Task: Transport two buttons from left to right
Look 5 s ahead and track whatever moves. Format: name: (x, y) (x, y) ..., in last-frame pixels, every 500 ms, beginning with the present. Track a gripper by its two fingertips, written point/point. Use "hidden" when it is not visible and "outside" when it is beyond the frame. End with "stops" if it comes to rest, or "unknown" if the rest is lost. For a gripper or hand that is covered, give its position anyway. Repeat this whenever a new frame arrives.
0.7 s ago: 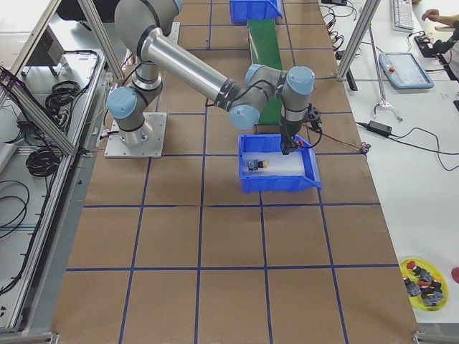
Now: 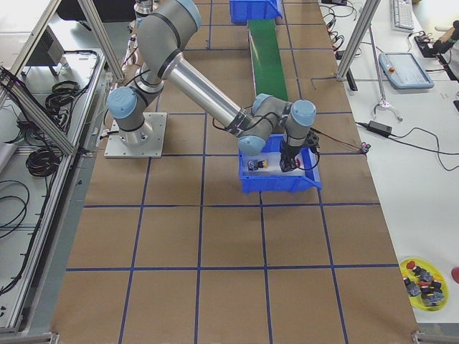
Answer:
robot's right gripper: (283, 163)/(286, 171) (282, 164)/(284, 173) (284, 156)/(289, 173) (298, 129)/(303, 146) (280, 71)/(281, 86) (257, 46)/(257, 63) (248, 47)/(247, 62) stops

